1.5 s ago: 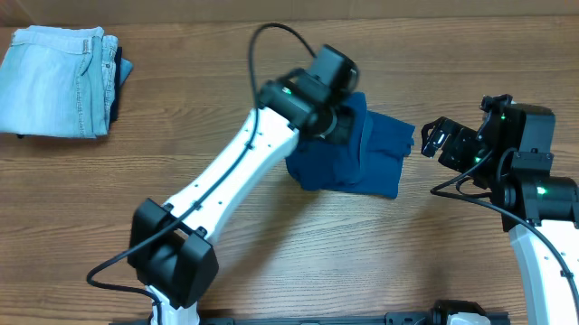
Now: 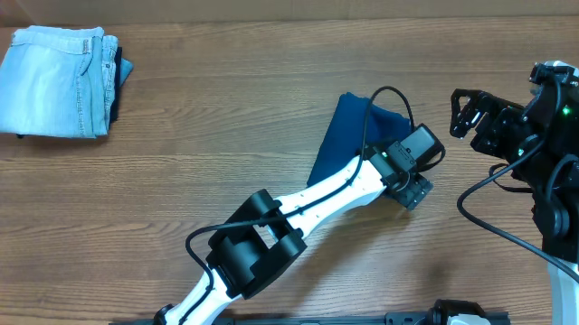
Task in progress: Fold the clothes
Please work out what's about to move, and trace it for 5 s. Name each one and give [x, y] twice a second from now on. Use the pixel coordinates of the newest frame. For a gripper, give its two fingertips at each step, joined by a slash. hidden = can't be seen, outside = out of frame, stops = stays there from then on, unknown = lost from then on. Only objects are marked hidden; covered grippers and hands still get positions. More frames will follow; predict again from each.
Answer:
robot's left gripper: [389, 168]/[417, 189] [400, 156]/[429, 177] [360, 131]/[391, 145] [303, 100]/[334, 105] [286, 54]/[327, 60] [276, 58]/[318, 65] [274, 60]/[318, 67] [273, 62]/[314, 70] [216, 45]/[285, 57] [203, 54]/[272, 65] [201, 49]/[271, 60]
robot's right gripper: [452, 95]/[501, 111] [452, 95]/[501, 111] [448, 99]/[495, 117] [431, 136]/[432, 136] [370, 170]/[372, 170] [384, 196]/[385, 197] [398, 183]/[399, 183] [384, 117]/[385, 117] [391, 137]/[391, 137] [401, 135]/[407, 137] [373, 182]/[376, 182]

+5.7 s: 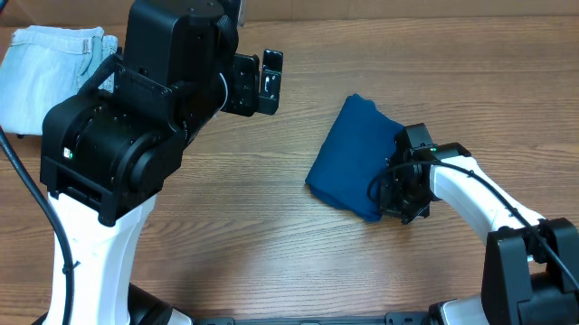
robot's left gripper: [204, 48]/[273, 58] [205, 46]/[274, 56] [205, 44]/[275, 55] [206, 45]/[275, 57] [206, 49]/[274, 60] [203, 49]/[271, 60] [259, 75]/[306, 78] [298, 123]/[330, 123] [322, 141]/[354, 149] [324, 146]/[355, 150] [343, 159]/[346, 159]
robot's right gripper: [382, 213]/[385, 214] [380, 153]/[383, 153] [368, 182]/[371, 182] [349, 152]/[351, 152] [336, 152]/[339, 152] [340, 105]/[370, 103] [446, 56]/[494, 72] [473, 63]/[520, 85] [472, 66]/[519, 88] [470, 70]/[517, 93] [470, 70]/[517, 93]

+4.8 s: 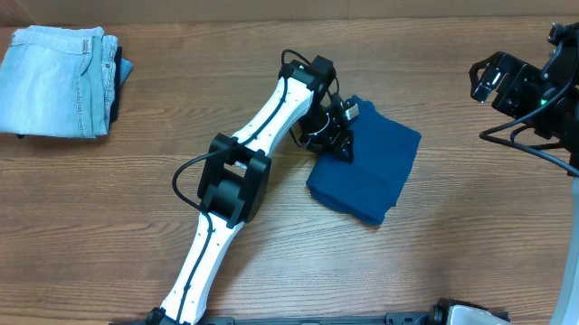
dark blue garment: [363, 162] [350, 135] [291, 77] [187, 33] [123, 18] [72, 7] [82, 6] [91, 6] [76, 1] [55, 2] [55, 2]
robot's left gripper: [337, 157]/[352, 159] [337, 146]/[341, 146] [296, 64]/[301, 64] [159, 22]/[164, 18] outside outside outside outside outside outside outside
robot's right gripper: [470, 70]/[517, 93] [470, 70]/[517, 93] [471, 70]/[517, 92] [470, 70]/[517, 93] [469, 74]/[516, 96] [464, 91]/[510, 114] [462, 97]/[508, 121] [458, 98]/[503, 122] [458, 96]/[502, 119] [457, 98]/[501, 122] [455, 98]/[498, 124]

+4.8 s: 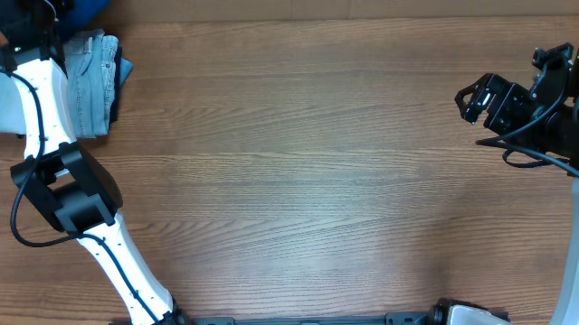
dark blue garment: [63, 3] [43, 0] [71, 2] [100, 29] [81, 45] [74, 54] [65, 53] [53, 20] [69, 35] [57, 66] [45, 97]
robot's left gripper: outside outside outside [84, 31]/[88, 29] [55, 55]/[59, 52] [24, 42]/[28, 38] [50, 78]/[53, 74] [16, 0]/outside [38, 48]/[41, 44] [10, 103]/[16, 93] outside/[12, 102]

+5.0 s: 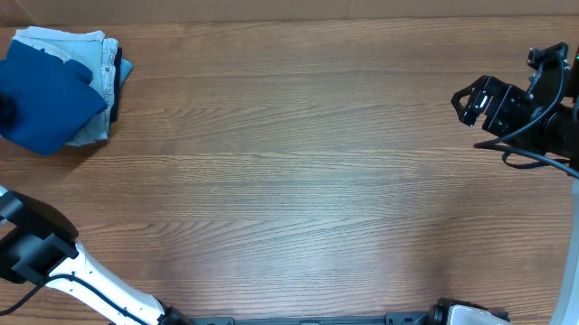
dark blue garment: [45, 97] [50, 96] [52, 100] [56, 109] [64, 121] [61, 121] [60, 122] stops
robot's left gripper: outside/[12, 102] [7, 118]/[18, 98] [20, 132]/[29, 114] outside/[7, 107] [60, 123]/[65, 120] [32, 94]/[41, 88] [18, 94]/[35, 83] [4, 106]/[19, 94] outside outside [6, 215]/[18, 182]

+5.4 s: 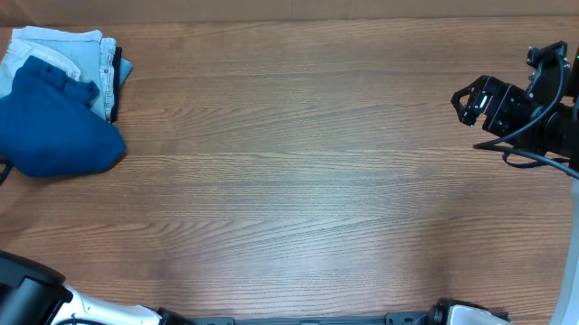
dark blue garment: [56, 122] [56, 122] [56, 123] [55, 125] [52, 115] [55, 116] [53, 96] [52, 66] [59, 13] [70, 32] [60, 72]
robot's left gripper: outside/[10, 165] [17, 183]/[38, 160] [39, 161]/[60, 145] [48, 160]/[54, 154] [25, 138]/[36, 128] [27, 141]/[49, 125] [40, 133]/[47, 128] [16, 59]/[18, 57] outside [46, 25]/[50, 22] [15, 87]/[18, 83]
robot's right gripper: [452, 99]/[496, 120] [452, 100]/[496, 121] [449, 109]/[494, 131] [449, 110]/[493, 132] [449, 112]/[493, 134] [448, 113]/[492, 135] [448, 113]/[492, 135] [446, 111]/[489, 133] [445, 114]/[489, 135] [445, 119]/[489, 139] [446, 115]/[490, 134]

